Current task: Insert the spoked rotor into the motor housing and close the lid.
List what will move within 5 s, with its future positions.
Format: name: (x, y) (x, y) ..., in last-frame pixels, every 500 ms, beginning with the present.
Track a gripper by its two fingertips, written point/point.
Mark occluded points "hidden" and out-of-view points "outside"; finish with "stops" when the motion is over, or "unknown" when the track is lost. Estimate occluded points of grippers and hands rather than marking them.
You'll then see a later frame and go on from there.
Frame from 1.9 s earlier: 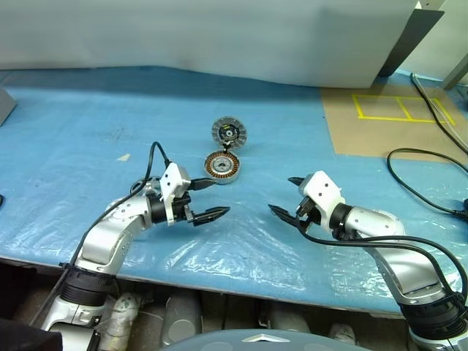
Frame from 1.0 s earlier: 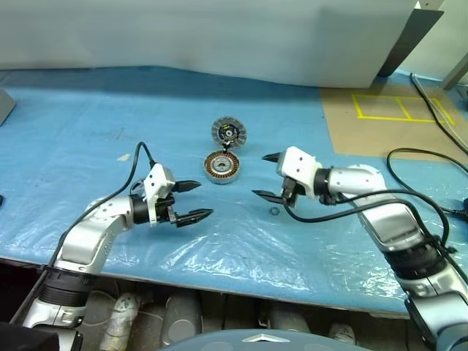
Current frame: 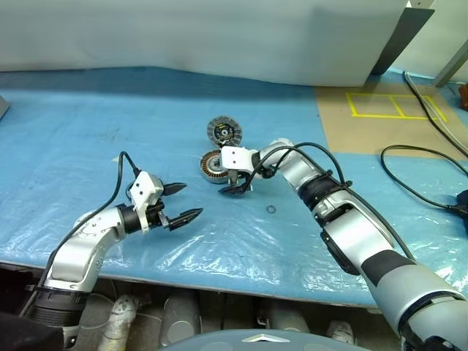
motor housing with copper coils: (217, 167) (218, 167) (235, 192) (230, 197) (228, 201) stops
round metal motor lid: (224, 132) (224, 132) (233, 153) (228, 158) (226, 163) stops
small metal ring: (271, 209) (271, 209) (271, 209) hidden hidden (273, 211) (273, 211) (273, 212) (274, 214) (256, 200) (237, 195)
left gripper: (187, 184)/(203, 209) (191, 187)/(207, 211) (195, 189)/(211, 214) (198, 189)/(212, 215) (202, 188)/(214, 215) (201, 195)/(214, 223) (205, 196)/(216, 224) stops
right gripper: (221, 164)/(218, 191) (214, 167)/(219, 181) (232, 188)/(241, 205) (229, 188)/(241, 213) (227, 183)/(240, 216) (286, 177)/(270, 200) (285, 193)/(268, 214) (280, 200)/(265, 218) (276, 209)/(269, 218) (257, 195)/(253, 204) (237, 190)/(234, 200)

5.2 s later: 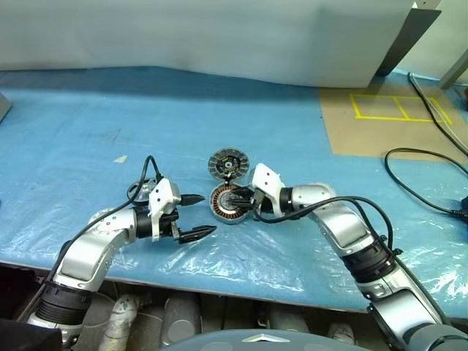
left gripper: (205, 198)/(217, 227) (207, 195)/(218, 224) (208, 195)/(219, 224) (209, 195)/(220, 224) (209, 196)/(220, 226) (208, 198)/(219, 228) (208, 200)/(219, 229) (208, 202)/(219, 231) (209, 201)/(219, 231) (189, 187)/(200, 217) (139, 151)/(152, 179)
right gripper: (230, 191)/(227, 202) (229, 195)/(226, 205) (230, 194)/(227, 205) (231, 194)/(227, 205) (230, 192)/(228, 201) (230, 191)/(228, 196) (229, 192)/(228, 195) (228, 197)/(227, 200) (228, 197)/(227, 200) (230, 194)/(229, 197) (236, 192)/(236, 195)

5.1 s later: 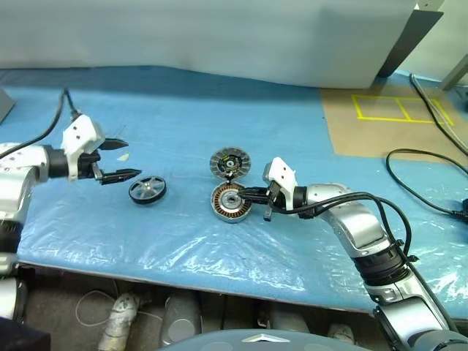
spoked rotor: (148, 190) (147, 191) (148, 191) (149, 194) (145, 196) (155, 193) (169, 188) (197, 188) (227, 189) (228, 196) (235, 199)
left gripper: (129, 144)/(142, 171) (143, 158)/(147, 184) (150, 178)/(147, 201) (154, 179)/(152, 203) (149, 185)/(150, 199) (159, 182)/(161, 195) (173, 178)/(174, 190) (201, 176)/(201, 189) (230, 178)/(230, 190) (229, 184)/(229, 197) (229, 174)/(227, 194)
right gripper: (238, 192)/(237, 195) (244, 195)/(243, 197) (249, 198)/(249, 201) (251, 198)/(250, 201) (250, 198)/(249, 201) (255, 196)/(254, 199) (261, 194)/(260, 197) (275, 194)/(274, 197) (284, 197)/(284, 200) stops

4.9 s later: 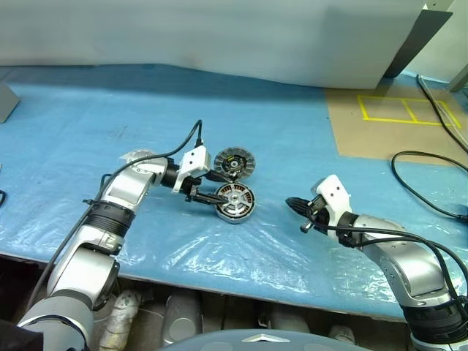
round metal motor lid: (235, 164) (234, 164) (234, 164) (235, 164) (236, 164) (238, 167) (239, 184) (241, 201) (238, 200) stops
left gripper: (231, 181)/(229, 200) (212, 163)/(213, 181) (193, 162)/(200, 176) (197, 152)/(206, 165) (217, 139)/(225, 150) (244, 147)/(247, 151) (241, 181)/(242, 185) (237, 215)/(237, 219) (244, 149)/(246, 154) (196, 173)/(197, 177) (197, 176)/(198, 179)
right gripper: (286, 199)/(285, 202) (266, 194)/(265, 197) (237, 189)/(236, 192) (239, 193)/(238, 196) (259, 193)/(258, 196) (271, 203)/(270, 205) (270, 204)/(269, 207) (269, 205)/(268, 208) (269, 195)/(266, 200) (259, 176)/(247, 197) (248, 180)/(236, 205)

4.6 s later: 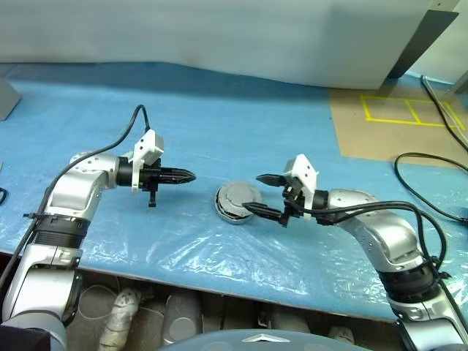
motor housing with copper coils: (235, 203) (232, 203) (229, 203) (227, 200) (225, 196) (225, 195) (226, 194) (225, 194) (224, 193) (224, 193) (223, 189)
round metal motor lid: (240, 199) (236, 198) (233, 198) (229, 195) (226, 192) (225, 192) (226, 189) (226, 190) (225, 190) (224, 189) (224, 186)
left gripper: (195, 175)/(196, 178) (198, 176)/(199, 180) (201, 178)/(202, 181) (204, 178)/(205, 181) (205, 178)/(207, 181) (204, 178)/(206, 181) (205, 179)/(206, 182) (206, 179)/(207, 182) (211, 178)/(212, 181) (218, 177)/(219, 180) (218, 178)/(219, 181)
right gripper: (255, 178)/(241, 204) (247, 180)/(235, 205) (238, 183)/(229, 206) (232, 181)/(223, 203) (229, 178)/(220, 199) (228, 178)/(218, 199) (230, 175)/(219, 196) (229, 176)/(219, 198) (228, 176)/(218, 198) (228, 176)/(217, 197) (227, 172)/(215, 193)

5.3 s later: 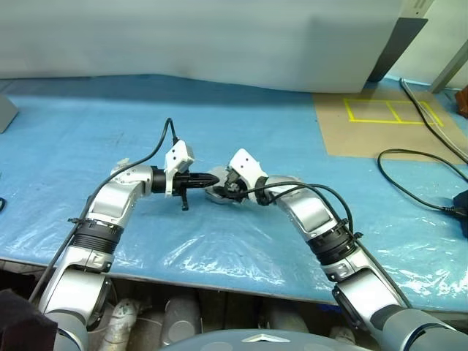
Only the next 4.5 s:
motor housing with copper coils: (223, 186) (229, 186) (229, 188) (233, 189) (234, 187) (234, 187) (232, 187) (231, 186) stops
round metal motor lid: (223, 183) (230, 182) (230, 184) (233, 185) (235, 184) (235, 184) (233, 183) (232, 182) (229, 182) (228, 181)
left gripper: (219, 178)/(219, 181) (216, 177)/(216, 180) (216, 176)/(216, 179) (219, 180)/(220, 183) (221, 178)/(222, 182) (220, 178)/(221, 182) (211, 175)/(213, 179) (210, 168)/(212, 171) stops
right gripper: (226, 169)/(213, 189) (233, 170)/(219, 189) (234, 171)/(222, 192) (241, 170)/(224, 195) (254, 162)/(236, 180) (268, 191)/(254, 193) (258, 178)/(241, 186) (241, 169)/(227, 193) (233, 168)/(223, 190) (233, 167)/(220, 184)

